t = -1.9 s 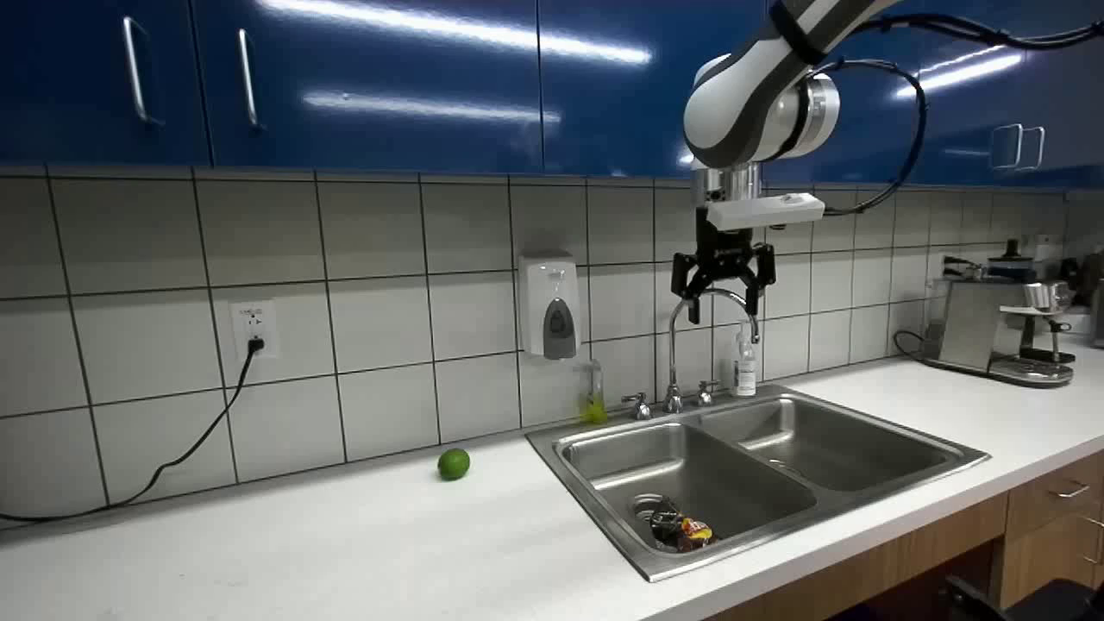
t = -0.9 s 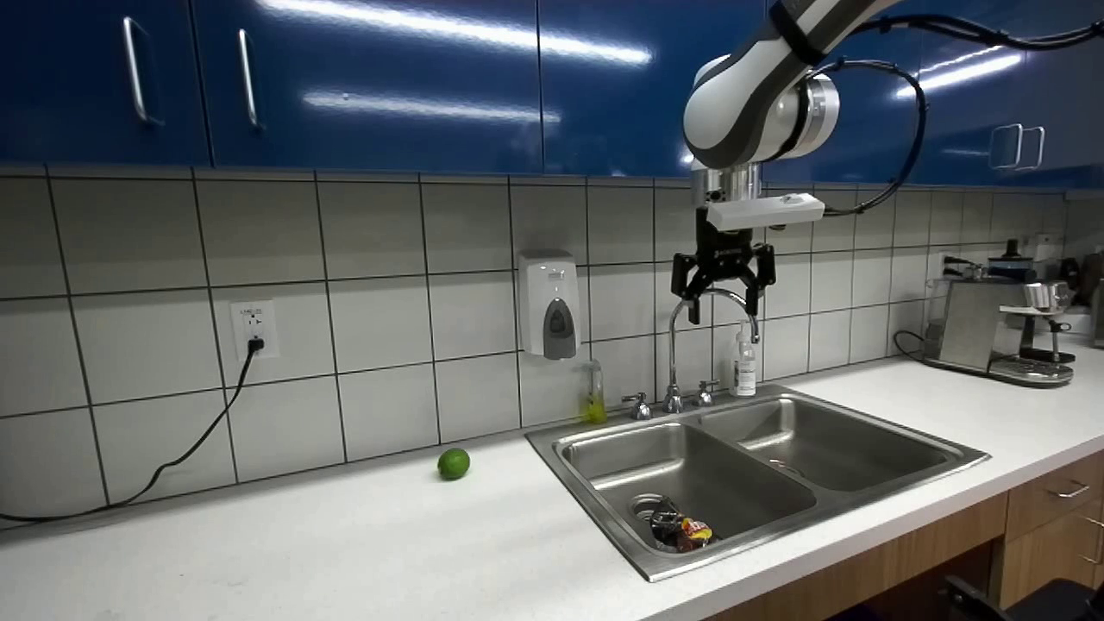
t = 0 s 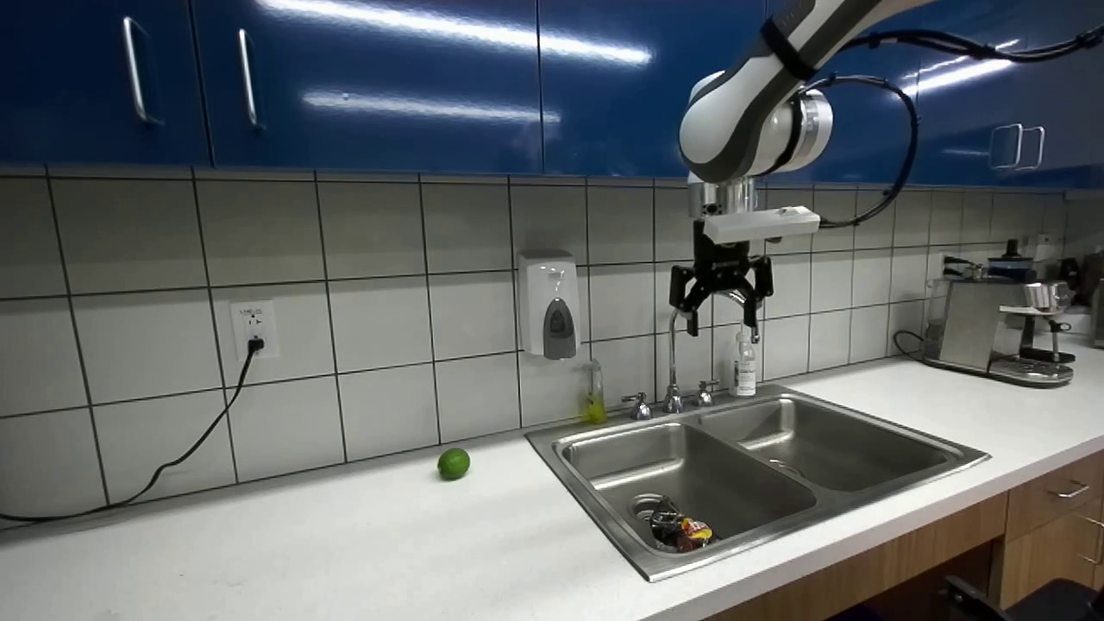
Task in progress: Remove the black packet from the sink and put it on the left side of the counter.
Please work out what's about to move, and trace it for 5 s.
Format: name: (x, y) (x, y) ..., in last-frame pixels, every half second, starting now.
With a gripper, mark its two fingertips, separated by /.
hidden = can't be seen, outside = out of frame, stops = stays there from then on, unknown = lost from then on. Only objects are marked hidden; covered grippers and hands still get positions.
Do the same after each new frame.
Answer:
gripper: (746, 325)/(696, 335) (748, 358)/(697, 368) (759, 388)/(709, 398) (755, 430)/(707, 439) (727, 452)/(681, 462) (719, 468)/(676, 480) (720, 491)/(678, 503) (715, 506)/(672, 518) (713, 516)/(672, 528) (711, 521)/(670, 534) (695, 527)/(675, 533)

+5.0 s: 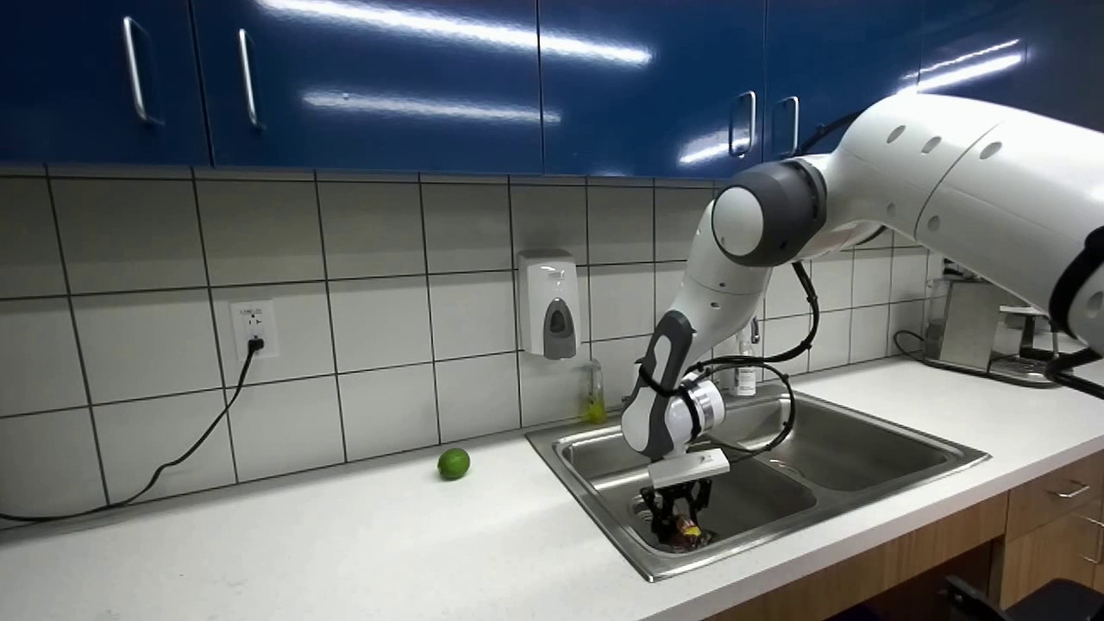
black snack packet: (681, 531) (673, 530) (669, 515) (664, 499) (668, 476) (682, 452) (680, 445) (650, 458) (617, 493) (590, 528) (575, 560)
gripper: (695, 527)/(675, 533) (677, 525)/(675, 525) (672, 524)/(670, 525) (666, 503)/(665, 503) (667, 470)/(666, 470) (690, 448)/(688, 448) (688, 433)/(686, 433) (654, 453)/(652, 454) (625, 485)/(623, 486) (600, 519)/(598, 520) (585, 550)/(583, 551)

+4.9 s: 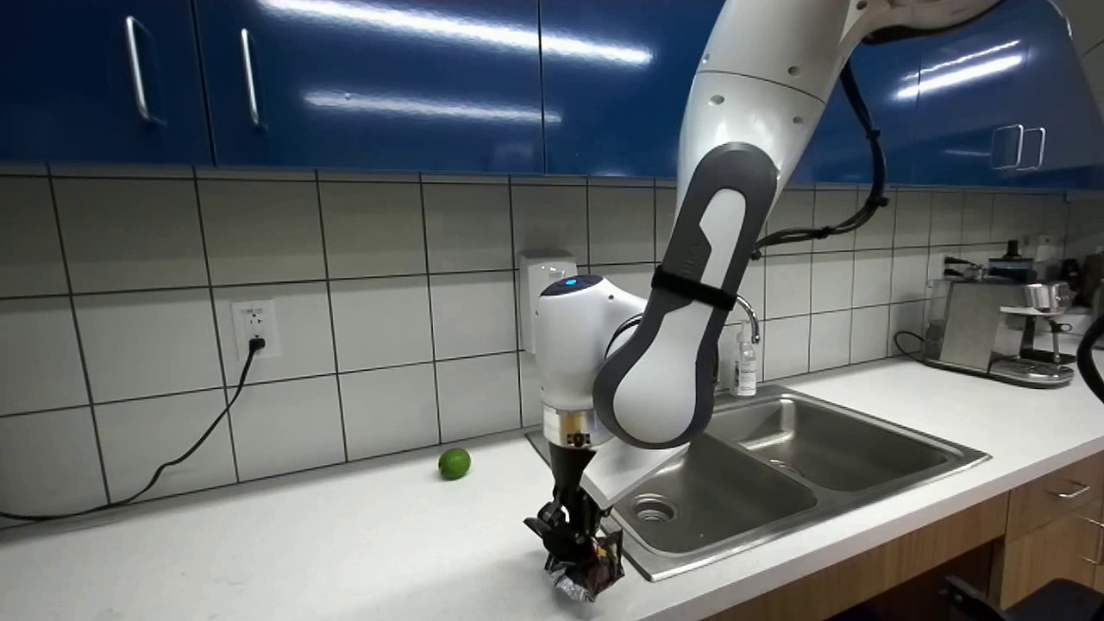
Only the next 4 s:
black snack packet: (578, 559) (558, 566) (541, 573) (538, 573) stops
gripper: (586, 547)/(584, 549) (571, 559)/(568, 561) (546, 557)/(543, 560) (559, 541)/(529, 564) (567, 517)/(519, 550) (590, 497)/(539, 524) (635, 457)/(584, 476) (688, 438)/(636, 457) (727, 425)/(675, 444)

